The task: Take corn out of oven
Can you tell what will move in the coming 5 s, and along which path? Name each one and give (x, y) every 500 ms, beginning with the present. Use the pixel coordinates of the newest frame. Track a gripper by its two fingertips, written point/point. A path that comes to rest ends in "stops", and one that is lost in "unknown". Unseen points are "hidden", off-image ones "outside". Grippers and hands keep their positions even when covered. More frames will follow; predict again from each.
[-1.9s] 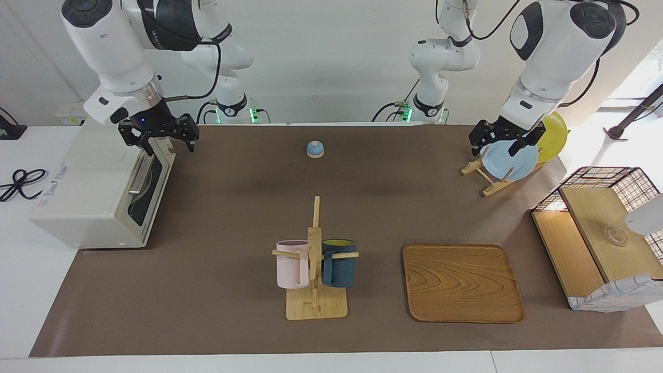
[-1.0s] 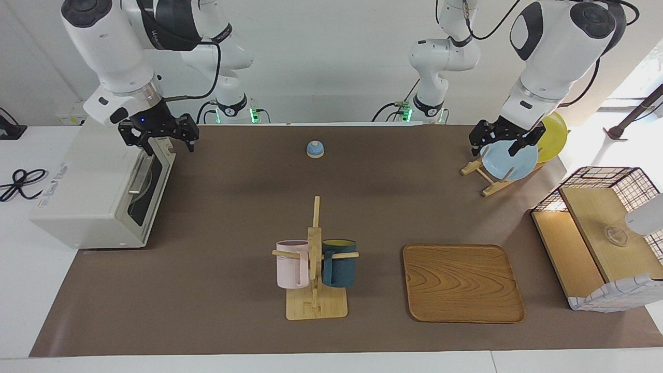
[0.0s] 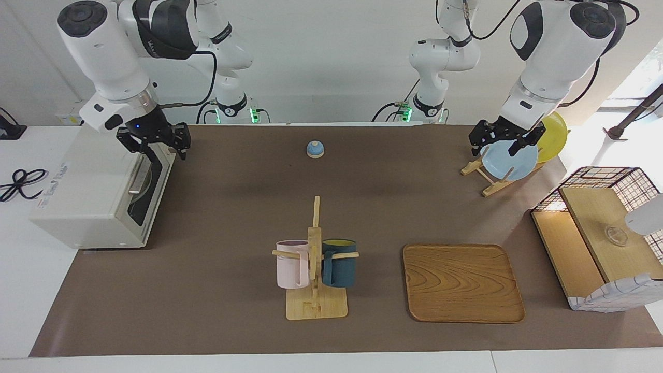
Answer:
oven door with glass window: (146, 192) (146, 192) (146, 192) (146, 192) (146, 192) (148, 191) (156, 191) (170, 195) (180, 202) stops
yellow corn cob: hidden hidden hidden hidden hidden hidden (136, 181) (138, 181) (147, 182) stops
robot's right gripper: (154, 160)/(182, 158) (156, 164)/(159, 164) (150, 170)/(150, 170) (136, 176)/(137, 176) (138, 178)/(138, 178) (141, 178)/(141, 178) (161, 182)/(161, 182) (189, 197)/(190, 197) (208, 212)/(208, 212) (210, 216)/(210, 216) (217, 215)/(223, 214)

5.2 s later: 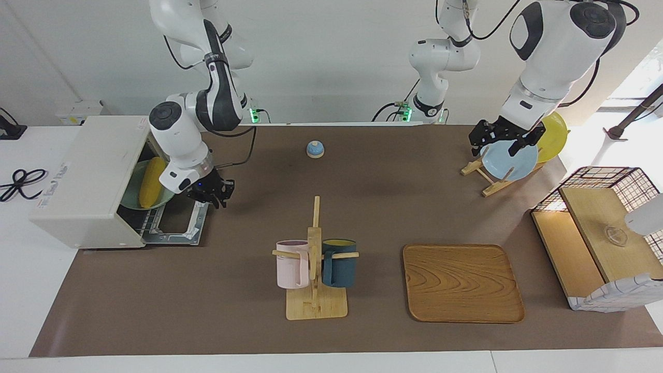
light green plate: (148, 187) (149, 187) (150, 187) (151, 187) (154, 187) (185, 189) (245, 186) (306, 192) (319, 198) stops
yellow corn cob: (151, 182) (151, 183) (151, 183) (153, 184) (157, 184) (184, 184) (234, 185) (297, 191) (317, 195) stops
robot's right gripper: (218, 207)/(224, 206) (179, 184)/(190, 185) (173, 185)/(188, 185) (179, 186)/(184, 186) (183, 184)/(184, 184) (212, 177)/(213, 177) (274, 178)/(275, 178) (340, 188)/(341, 188) (346, 199)/(351, 199) (330, 199)/(336, 200) (270, 205)/(270, 205)

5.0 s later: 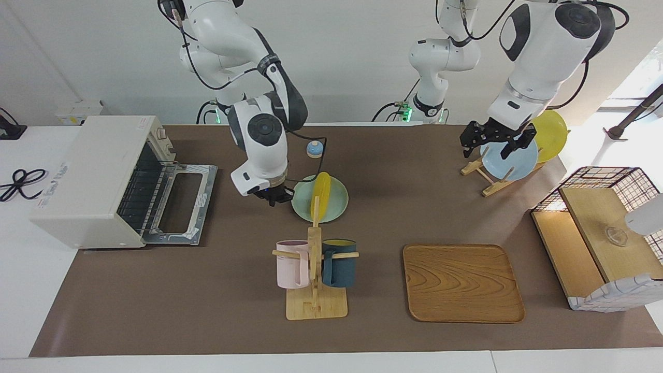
oven door with glass window: (182, 204) (182, 204) (182, 204) (182, 203) (166, 193) (149, 191) stops
yellow corn cob: (321, 196) (321, 196) (321, 196) (321, 196) (321, 196) (321, 196) (331, 199) (380, 207) (448, 234) (466, 267) (468, 286)
robot's left gripper: (468, 155)/(503, 156) (409, 165)/(442, 171) (342, 184)/(372, 191) (313, 190)/(339, 199) (308, 192)/(333, 201) (308, 193)/(329, 200) (314, 196)/(329, 200) (365, 202)/(382, 203) (442, 230)/(459, 230) (454, 268)/(471, 268) (457, 284)/(474, 283)
robot's right gripper: (271, 205)/(271, 205) (234, 207)/(235, 207) (215, 208)/(215, 208) (209, 208)/(210, 208) (186, 187)/(187, 187) (149, 175)/(149, 175) (149, 162)/(150, 162) (161, 154)/(181, 152) (165, 152)/(203, 148) stops

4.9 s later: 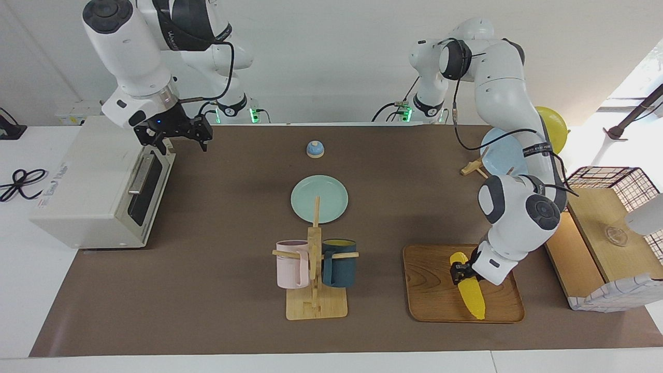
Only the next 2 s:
robot's left gripper: (458, 283)/(474, 282) (455, 284)/(476, 283) (458, 273)/(488, 272) (489, 215)/(523, 214) (493, 154)/(528, 152)

